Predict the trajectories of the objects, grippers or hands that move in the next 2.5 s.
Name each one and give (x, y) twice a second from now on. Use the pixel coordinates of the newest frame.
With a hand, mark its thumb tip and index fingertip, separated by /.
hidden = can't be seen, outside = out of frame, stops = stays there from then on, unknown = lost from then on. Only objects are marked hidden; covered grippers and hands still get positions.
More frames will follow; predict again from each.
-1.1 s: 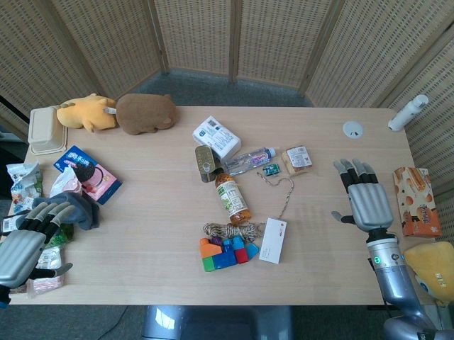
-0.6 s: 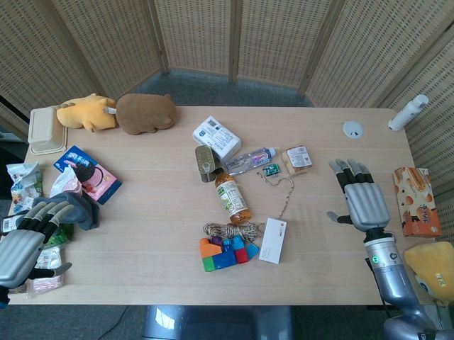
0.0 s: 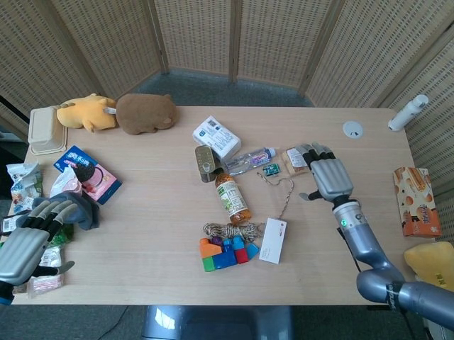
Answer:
wrapped bread snack with white label: (297, 160) (297, 160) (297, 160) (298, 162) (304, 171) (309, 165)
left robot hand: (74, 263)/(77, 205) (74, 262)/(78, 204) (72, 261)/(76, 203) (73, 261)/(77, 203) (74, 261)/(78, 203) (82, 262)/(87, 205)
right robot hand: (300, 195)/(297, 147) (290, 180)/(285, 138) (290, 179)/(283, 141) (295, 179)/(289, 145) (299, 182)/(296, 158) (309, 177)/(304, 150)

